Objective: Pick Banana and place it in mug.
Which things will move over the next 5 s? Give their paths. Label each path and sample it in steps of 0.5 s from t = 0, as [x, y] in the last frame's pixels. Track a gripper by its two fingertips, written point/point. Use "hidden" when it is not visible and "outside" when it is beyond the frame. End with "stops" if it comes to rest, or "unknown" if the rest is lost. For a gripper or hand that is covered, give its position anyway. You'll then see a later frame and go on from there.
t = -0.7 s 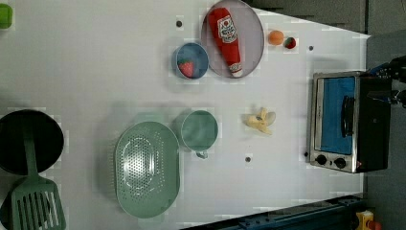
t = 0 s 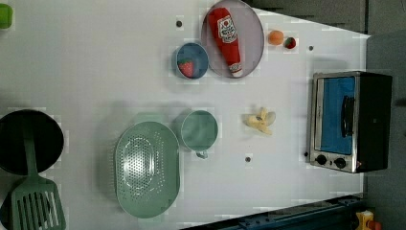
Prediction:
peeled toy banana: [261, 121] [261, 121] [261, 121] [261, 121] [263, 122] [274, 122] [307, 117] [335, 113] [303, 121] [243, 134] [215, 133]
black robot gripper: outside [299, 116]/[315, 140] [280, 113]/[295, 135] [259, 120]/[273, 139] [249, 125]/[262, 142] [261, 126]/[270, 137] [294, 123]/[301, 132] [320, 120]/[329, 131] [288, 130]/[299, 141] [229, 142]/[239, 153] [202, 139]/[210, 150]

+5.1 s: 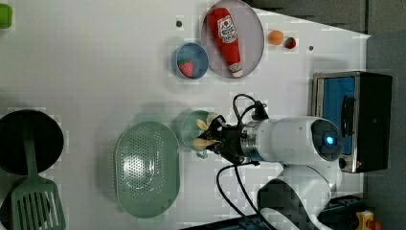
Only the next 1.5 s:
peeled toy banana: [210, 132] [205, 131] [200, 130] [196, 130]
black robot gripper: [197, 137]/[205, 148] [217, 127]/[227, 145] [237, 117]/[249, 141] [254, 108]/[268, 139]

